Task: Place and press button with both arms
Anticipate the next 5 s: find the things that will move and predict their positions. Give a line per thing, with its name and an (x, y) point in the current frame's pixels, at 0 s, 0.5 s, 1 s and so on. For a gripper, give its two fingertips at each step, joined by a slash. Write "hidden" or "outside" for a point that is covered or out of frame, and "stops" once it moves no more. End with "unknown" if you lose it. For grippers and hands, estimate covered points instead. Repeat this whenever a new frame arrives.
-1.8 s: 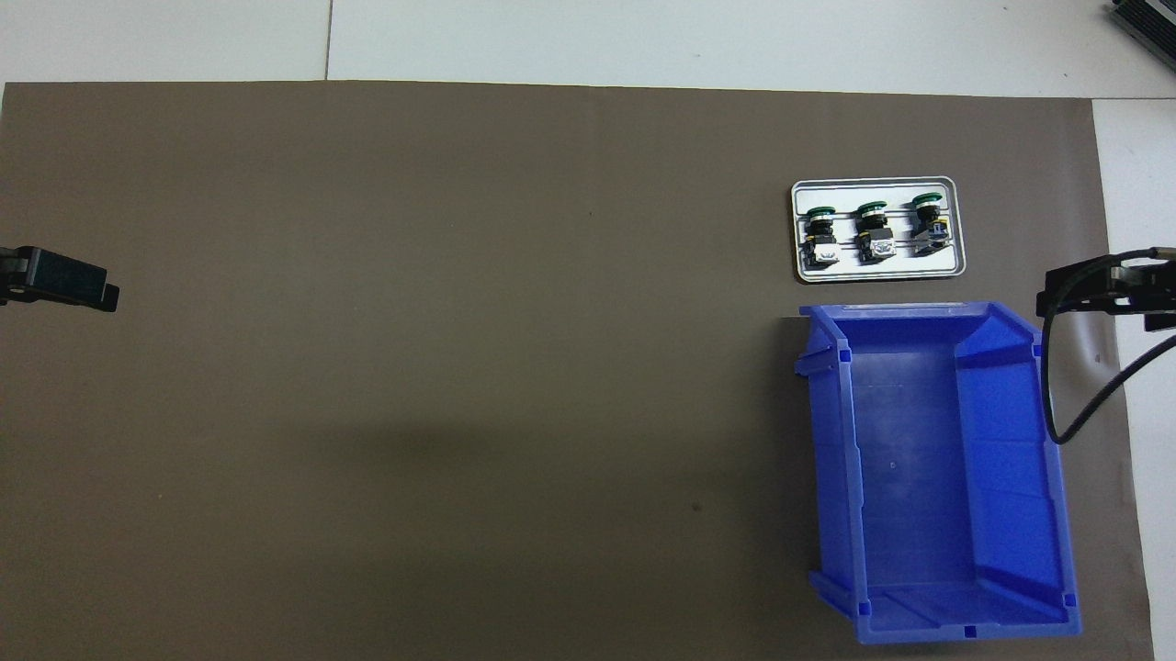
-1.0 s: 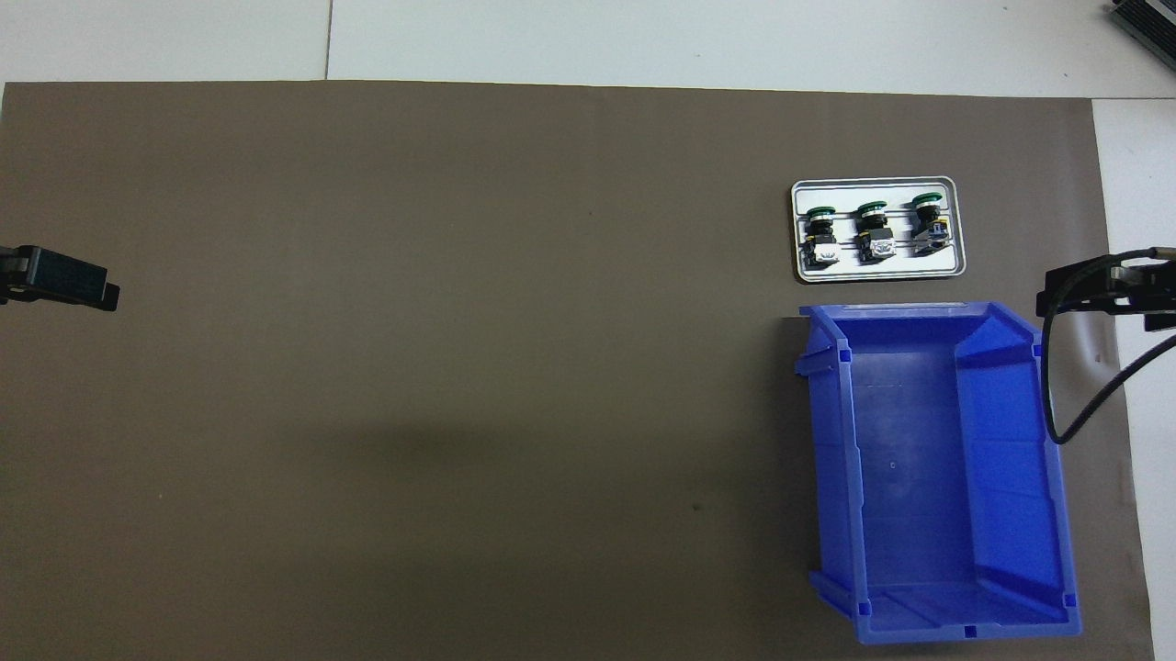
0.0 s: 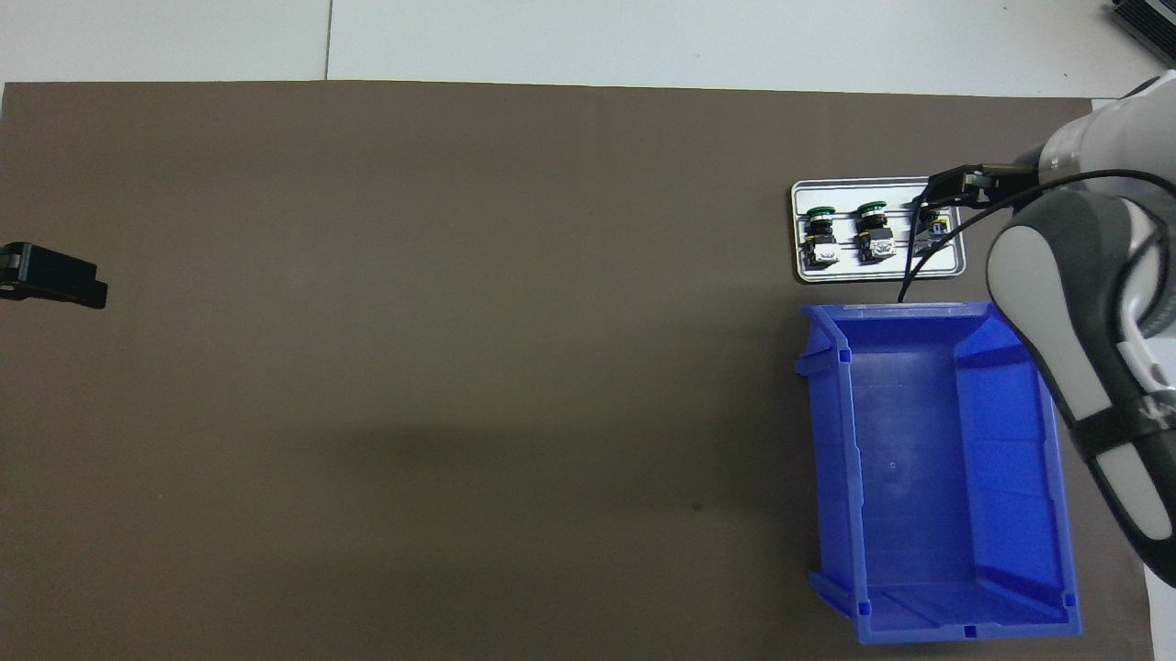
green push button: (875, 231) (875, 231) (875, 231) (876, 227) (875, 211) (858, 169) (849, 145) hidden (557, 325) (550, 335) (544, 343)
robot's right gripper: (1008, 208)/(930, 200) (925, 202)/(859, 202) (908, 225)/(846, 226) (898, 239)/(850, 239) (889, 221)/(862, 221) (903, 164)/(877, 149) (783, 174)/(770, 145) (621, 267)/(615, 236) (545, 339)/(544, 310) (537, 354)/(536, 327) (541, 361)/(525, 300)

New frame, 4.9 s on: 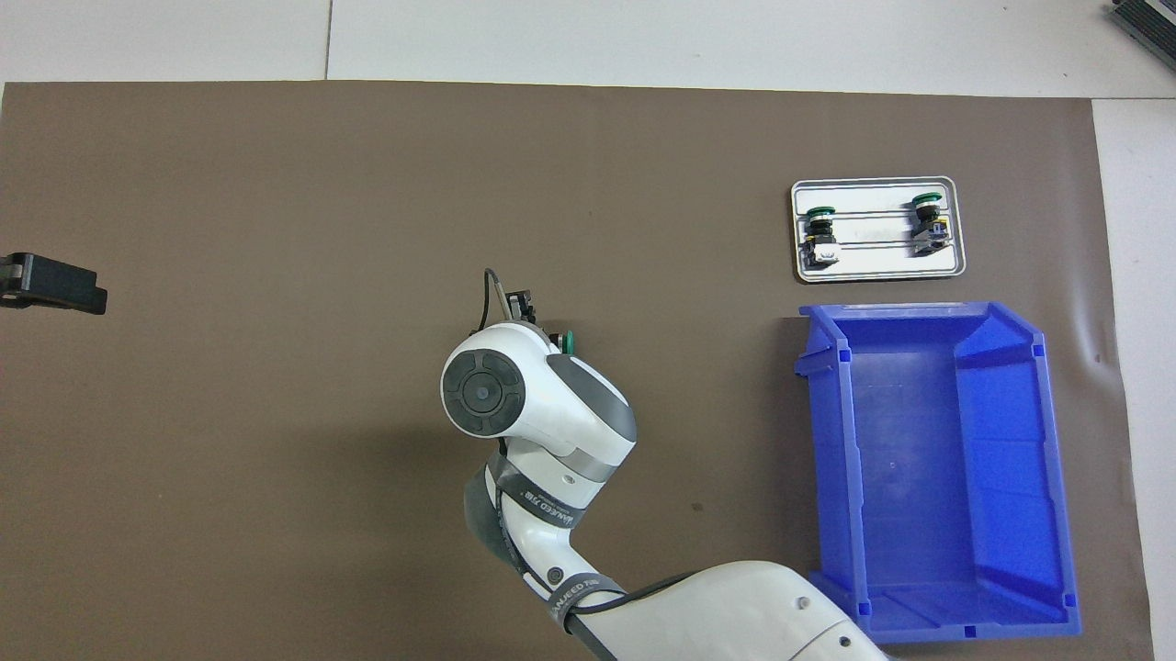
robot's left gripper: (89, 299)/outside (101, 261)/outside (235, 285)/(144, 241) (385, 293)/(327, 221) (524, 316)/(487, 250) (561, 339)/(534, 278) (563, 360)/(538, 300) (571, 374)/(549, 316) (575, 375)/(558, 326) (573, 335)/(563, 310) (530, 294)/(514, 271)
robot's right gripper: (538, 365)/(528, 312) (635, 287)/(602, 219) (816, 241)/(759, 184) (1016, 253)/(934, 215) (1143, 315)/(1043, 291) (1136, 329)/(1036, 309) (1155, 347)/(1050, 328) (1130, 345)/(1025, 330) stops

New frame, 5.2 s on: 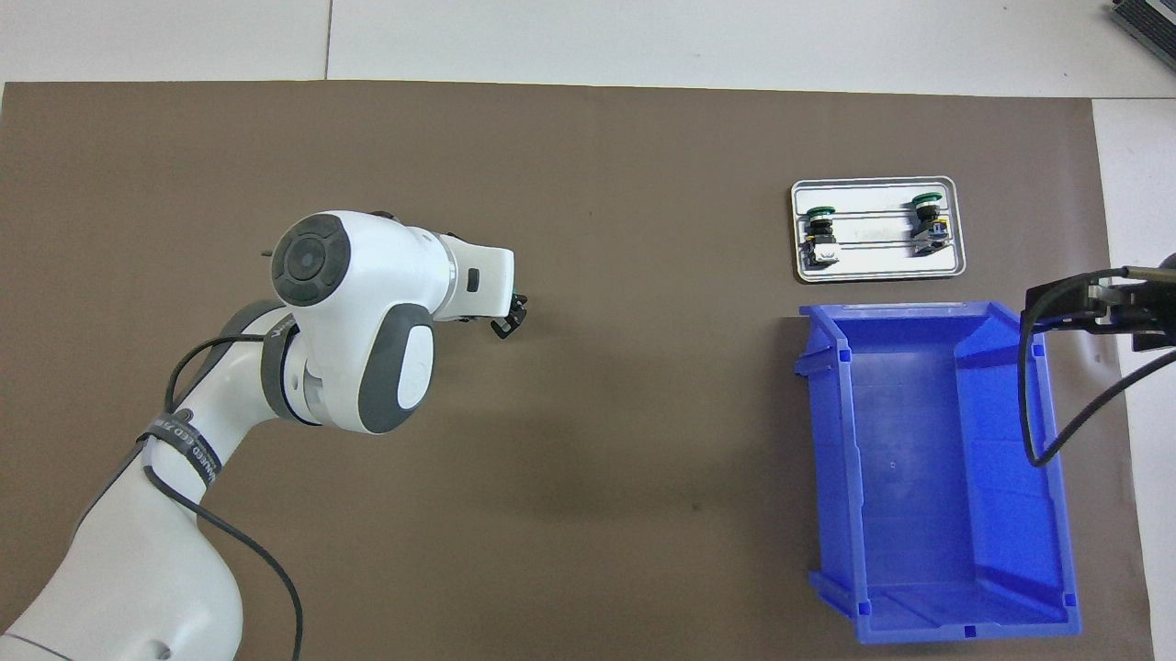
green push button: hidden hidden (452, 330) (438, 363) (428, 390) stops
robot's left gripper: (518, 297)/(500, 276) (483, 306)/(468, 285) (467, 328)/(452, 307) (448, 365)/(436, 343) (439, 394)/(428, 370) (436, 399)/(421, 366) (396, 387)/(382, 356) (350, 382)/(340, 352) (316, 374)/(304, 355) (331, 373)/(326, 370) (356, 341)/(356, 341)

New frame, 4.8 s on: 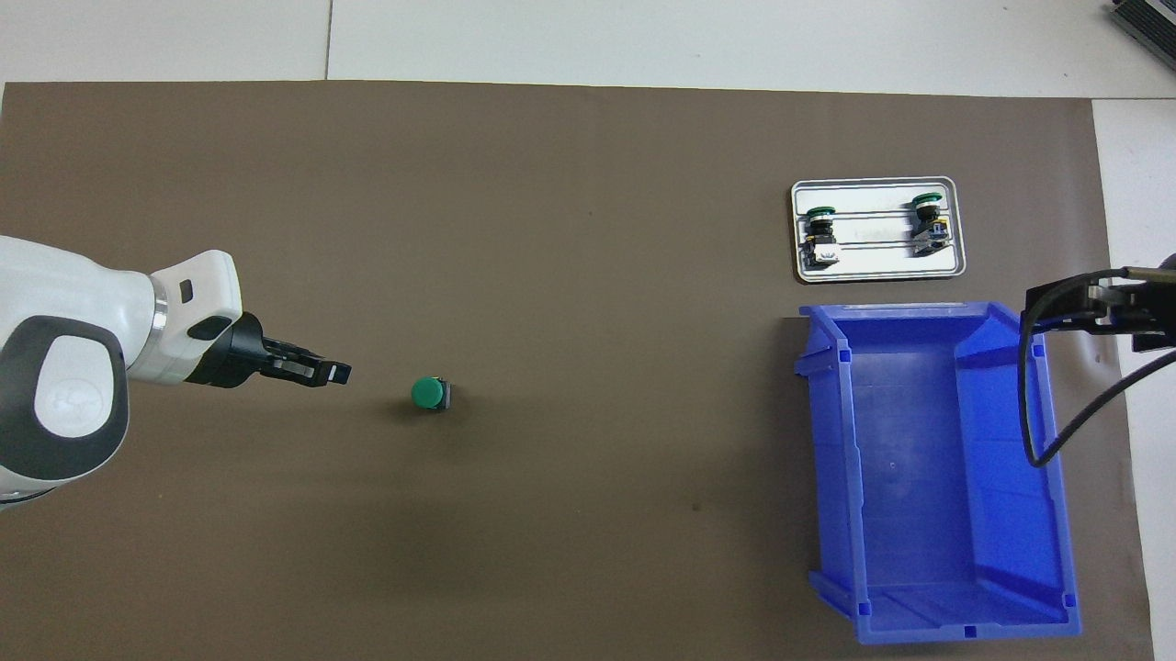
robot's left gripper: (343, 368)/(343, 368) (385, 346)/(384, 346) (420, 375)/(419, 375) (427, 382)/(427, 382) (425, 382)/(424, 382) (407, 377)/(406, 377) (336, 343)/(317, 341) (244, 319)/(161, 316) (127, 298)/(24, 291) (108, 287)/(1, 279) (116, 300)/(11, 292)

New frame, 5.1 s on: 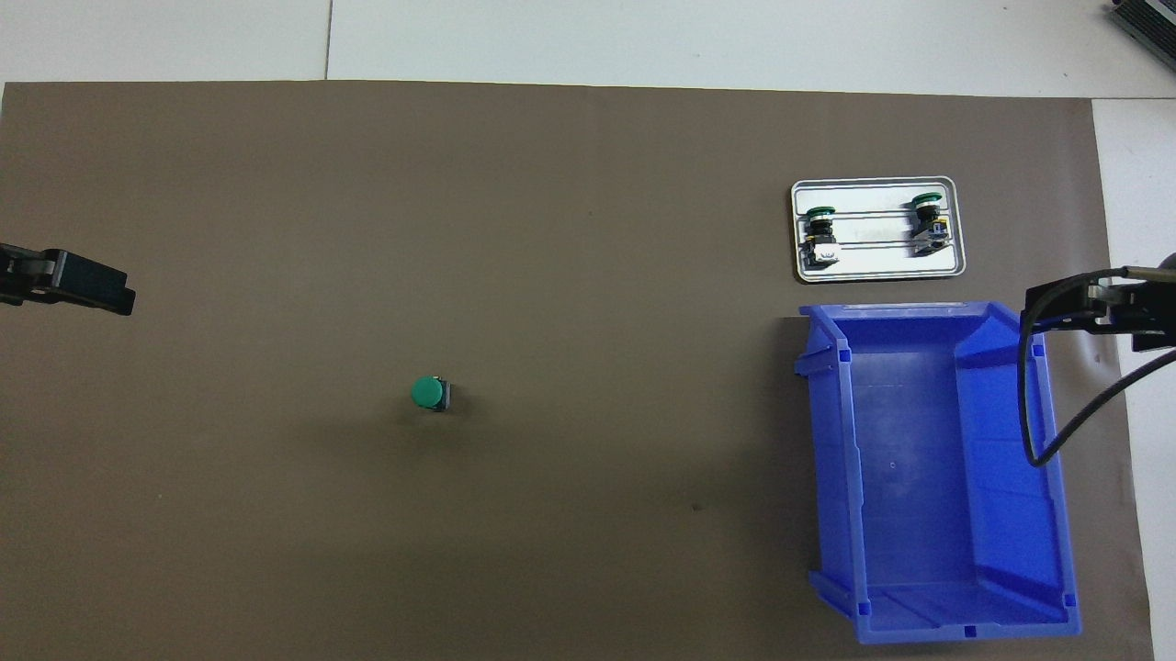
robot's right gripper: (1134, 338)/(1029, 323) (1134, 338)/(1029, 323) (1132, 338)/(1027, 323) (1130, 330)/(1025, 315) (896, 307)/(801, 297) (625, 332)/(545, 321) (498, 372)/(425, 363) (457, 381)/(386, 381) (464, 381)/(395, 384) (466, 379)/(401, 381) (452, 381)/(409, 383)

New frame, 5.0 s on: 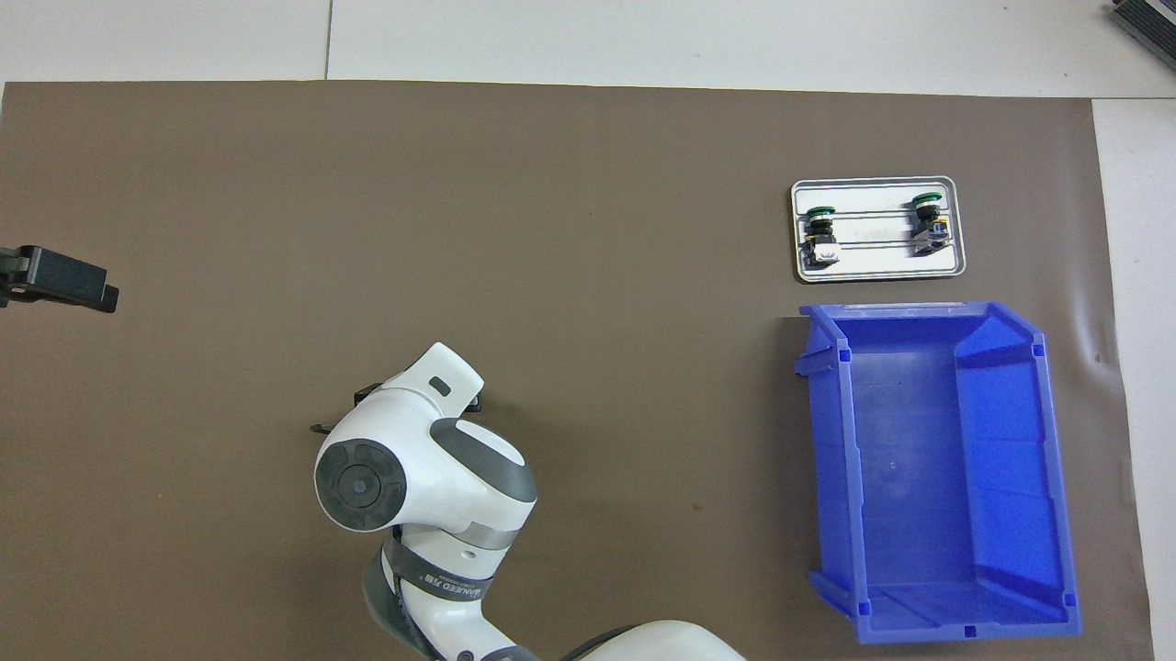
green push button: hidden hidden hidden hidden (856, 286) (895, 320) (912, 360) (911, 385) stops
robot's right gripper: (453, 381)/(409, 383) (450, 382)/(410, 384) (452, 363)/(427, 363) (565, 280)/(535, 277) (811, 255)/(779, 254) (918, 308)/(889, 308) (937, 351)/(912, 353) (919, 373)/(895, 375) (936, 370)/(884, 373) (985, 317)/(913, 315) (1082, 290)/(994, 276)

